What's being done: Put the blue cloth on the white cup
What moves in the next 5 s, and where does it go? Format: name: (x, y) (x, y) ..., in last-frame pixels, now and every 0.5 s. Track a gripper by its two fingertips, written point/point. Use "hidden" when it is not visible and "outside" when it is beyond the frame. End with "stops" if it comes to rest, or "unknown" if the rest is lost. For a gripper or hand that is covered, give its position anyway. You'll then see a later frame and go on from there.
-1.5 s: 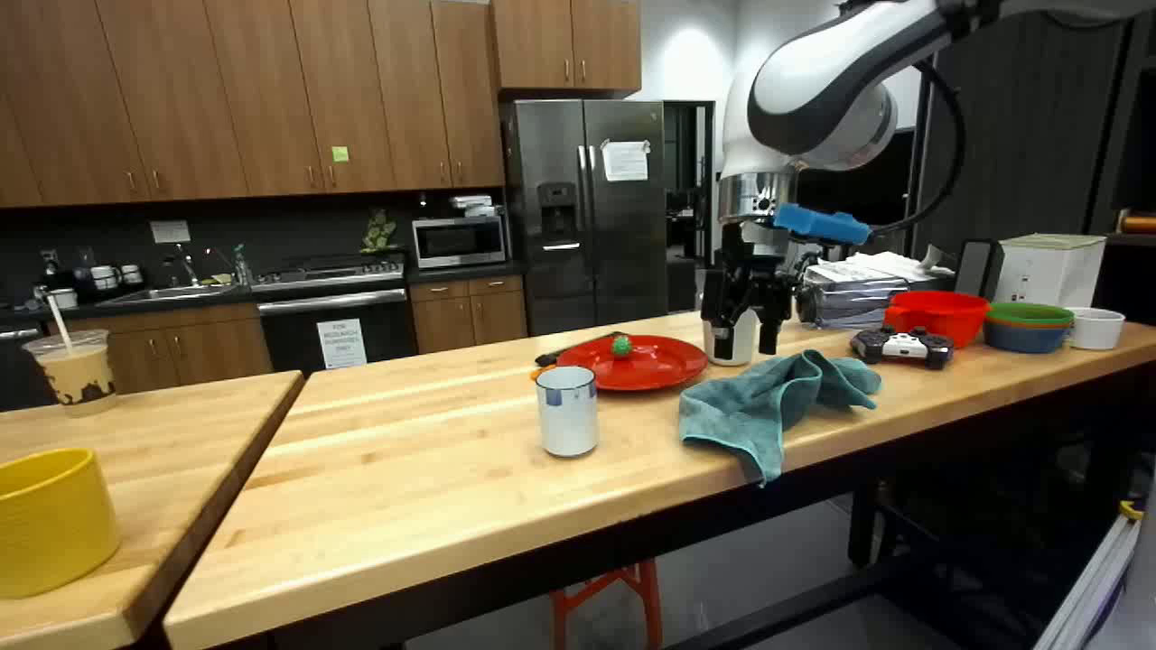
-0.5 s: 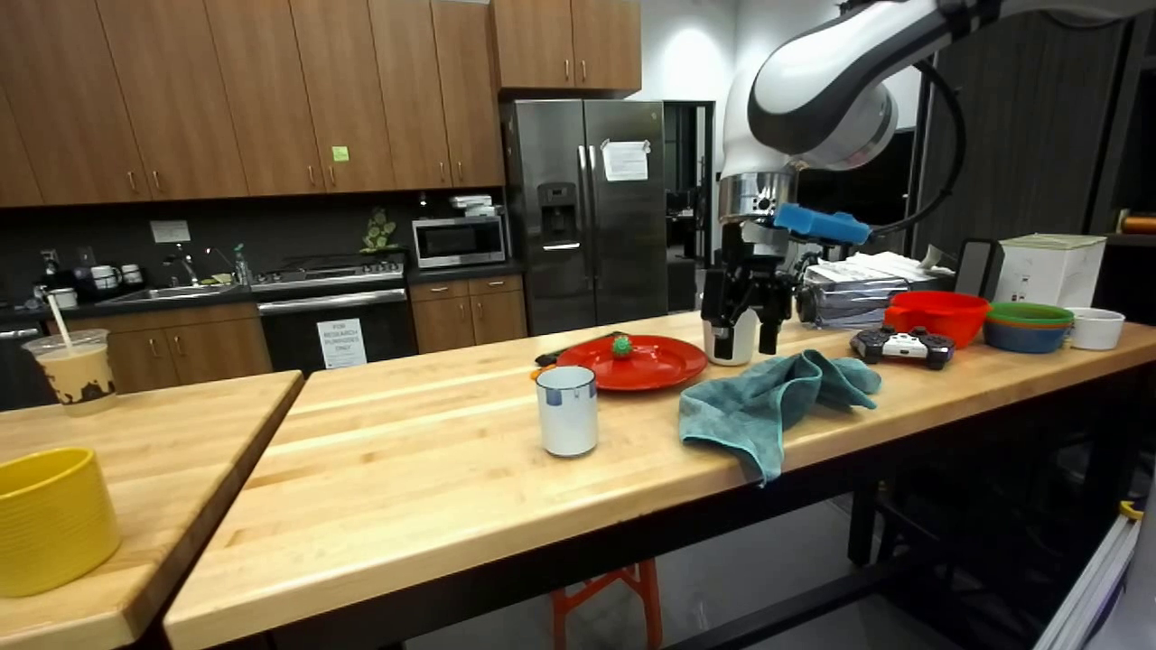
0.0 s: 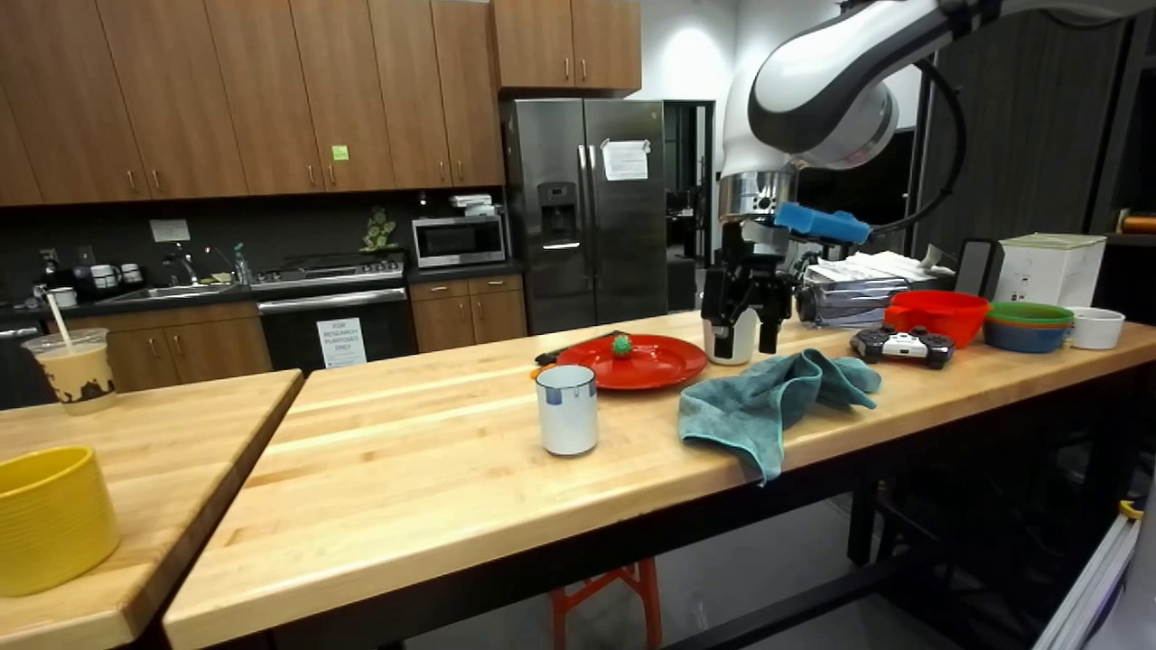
gripper: (765, 355)/(726, 359) (765, 355)/(726, 359) (765, 355)/(726, 359) (767, 358)/(728, 364) (767, 370)/(728, 378) (756, 402)/(720, 416) (739, 433)/(711, 452) (726, 442)/(717, 450) (716, 428)/(714, 429) (714, 398)/(711, 399) (720, 381)/(718, 381)

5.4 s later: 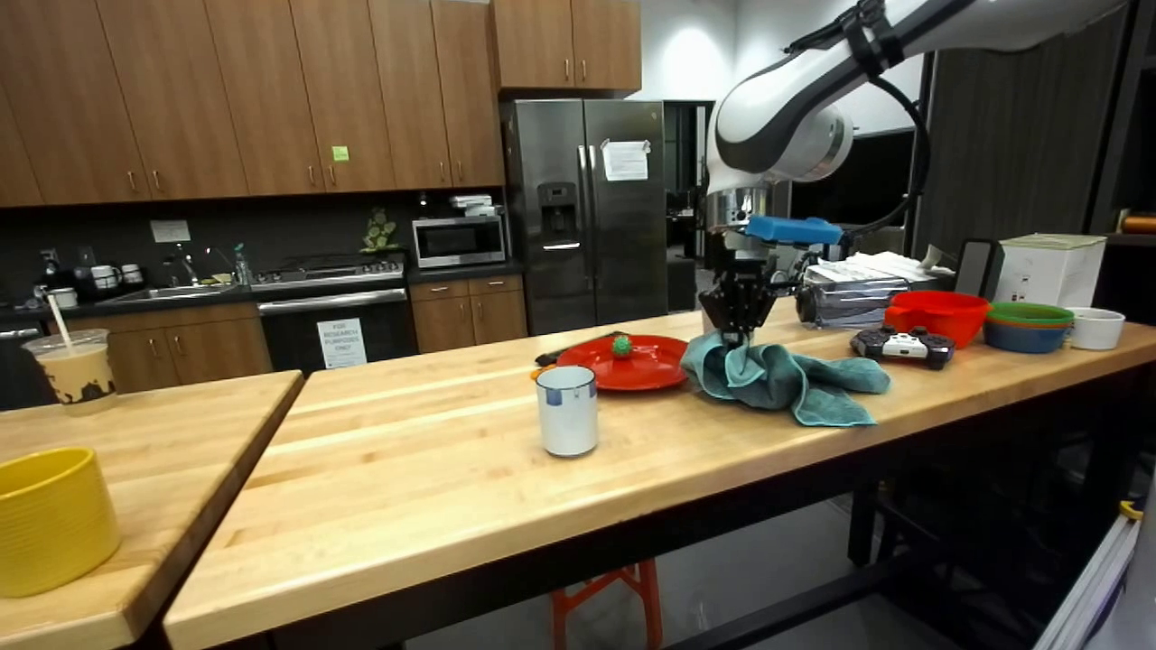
blue cloth: (780, 377) (779, 364) (780, 360) (773, 349) (766, 350) (748, 395) stops
gripper: (740, 360)/(737, 360) (746, 329)/(743, 329) (755, 322)/(752, 322) (739, 301)/(735, 301) (730, 301)/(722, 301) (743, 321)/(713, 324) (746, 318)/(709, 322) (746, 318)/(709, 322) (748, 328)/(705, 334) (743, 342)/(701, 350) (754, 384)/(715, 400)

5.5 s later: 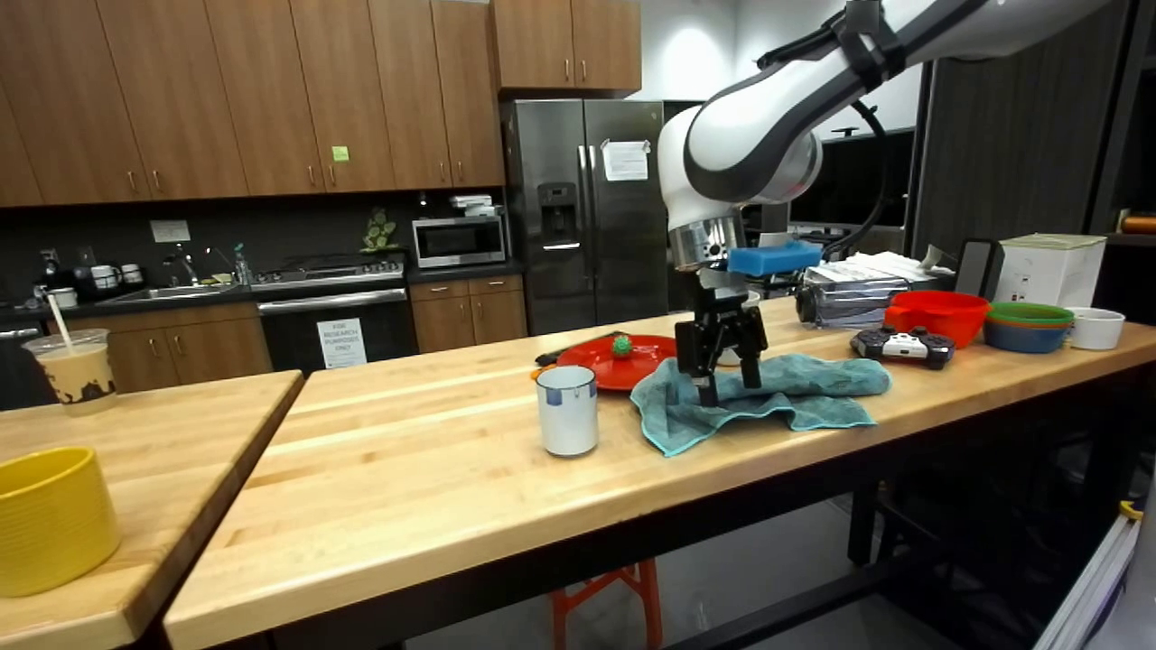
blue cloth: (748, 395) (748, 395) (748, 395) (748, 395) (748, 395) (751, 384) (737, 341) (717, 329) (696, 318) (694, 304) (701, 278)
gripper: (752, 389)/(714, 406) (752, 396)/(719, 420) (750, 394)/(719, 421) (750, 401)/(720, 429) (742, 408)/(723, 427) (713, 372)/(711, 374) (692, 280)/(691, 280) (693, 242)/(692, 243) (700, 228)/(699, 229) (712, 205)/(711, 205) (720, 171)/(719, 171)

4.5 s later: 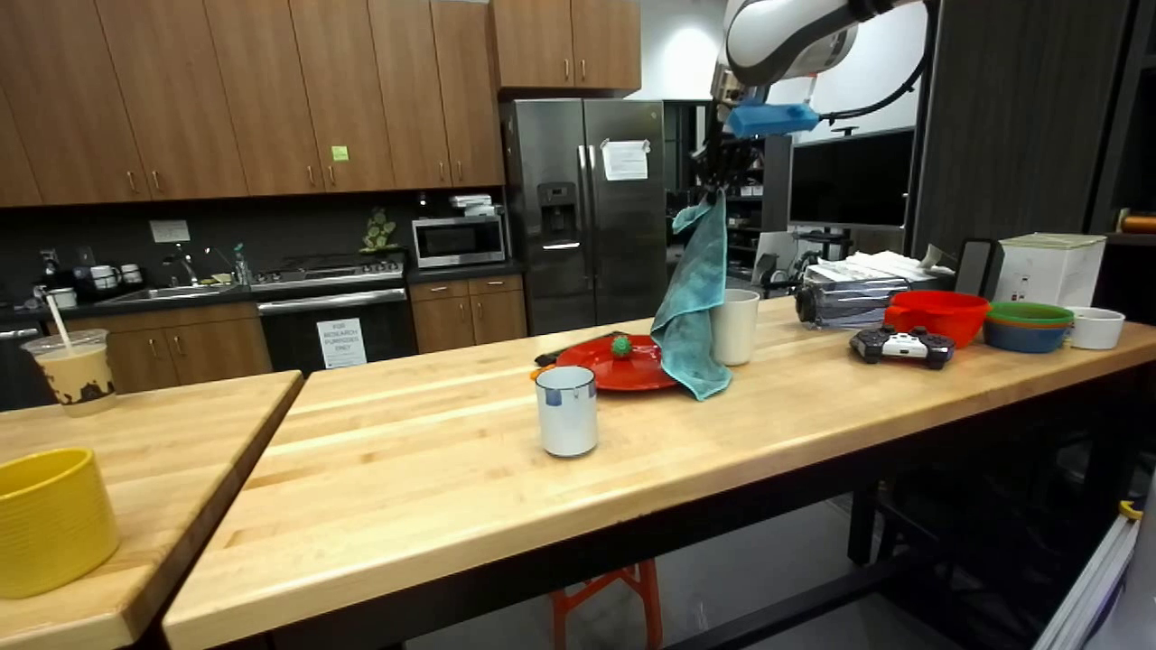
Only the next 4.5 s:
blue cloth: (694, 303) (703, 276) (738, 251) (756, 262) (757, 297) (751, 316) (754, 327) (764, 342) stops
gripper: (713, 203)/(711, 203) (721, 169)/(720, 169) (755, 151)/(754, 151) (785, 170)/(784, 170) (796, 213)/(794, 213) (794, 257)/(781, 260) (794, 250)/(759, 260) (776, 232)/(733, 238) (741, 226)/(700, 226) (710, 242)/(671, 238)

